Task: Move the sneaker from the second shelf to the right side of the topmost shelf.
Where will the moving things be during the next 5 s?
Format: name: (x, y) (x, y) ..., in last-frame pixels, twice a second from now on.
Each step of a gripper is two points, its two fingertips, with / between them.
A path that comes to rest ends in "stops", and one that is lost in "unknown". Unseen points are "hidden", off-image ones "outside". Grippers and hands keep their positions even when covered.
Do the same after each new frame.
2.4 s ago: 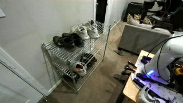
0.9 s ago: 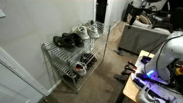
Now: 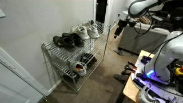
gripper: (118, 36)/(115, 38) (115, 38)/(112, 41) (115, 39)/(112, 41) (114, 40)/(111, 43) (110, 47)/(107, 51) (105, 52)/(101, 56) (99, 57)/(94, 61) (98, 65)/(93, 69) (98, 66)/(93, 70) (96, 72)/(89, 77) (90, 77)/(82, 79)

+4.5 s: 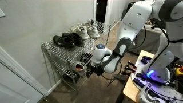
gripper: (95, 73)/(89, 77) (90, 77)/(82, 79) (86, 68)/(78, 67) (88, 69)/(80, 68) (88, 71)/(80, 69) (88, 71)/(81, 69) (87, 72)/(80, 68) (87, 71)/(81, 67) (86, 72)/(83, 70) (88, 75)/(87, 74) (92, 75)/(91, 75)

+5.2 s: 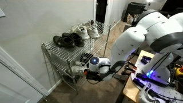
white sneaker with orange insole: (79, 71) (86, 68) (94, 68) (100, 66) (99, 61) (95, 53) (90, 47) (86, 45) (86, 45) (85, 38) (86, 15)
gripper: (94, 74)/(92, 74) (103, 69)/(102, 69) (111, 65)/(110, 65) (118, 60)/(117, 61) (119, 56)/(117, 56) (118, 53)/(116, 53) (108, 49)/(106, 49) (103, 51)/(102, 50) (103, 51)/(102, 51) (101, 46)/(100, 46) (102, 26)/(101, 25)

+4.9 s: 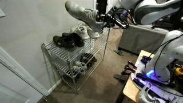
white sneaker with orange insole: (85, 16) (92, 5) (98, 1) (100, 6) (100, 8) (100, 10) (100, 13) (101, 17) (101, 17) (100, 18) (99, 20)
gripper: (102, 29)/(100, 28) (104, 12)/(103, 10) (106, 9)/(105, 8) (108, 16)/(107, 15) (108, 17)/(107, 16) (109, 17)/(108, 16) (110, 14)/(109, 13) (107, 21)/(106, 21) (107, 22)/(106, 22) (105, 23)/(104, 23) (103, 24)/(103, 24)

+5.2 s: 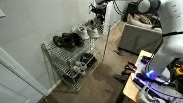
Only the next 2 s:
white sneaker with orange insole: (99, 20) (99, 24) (99, 27) stops
gripper: (103, 24)/(102, 24) (103, 25)/(102, 24) (102, 23)/(100, 22) (101, 23)/(99, 21) (101, 23)/(99, 21)

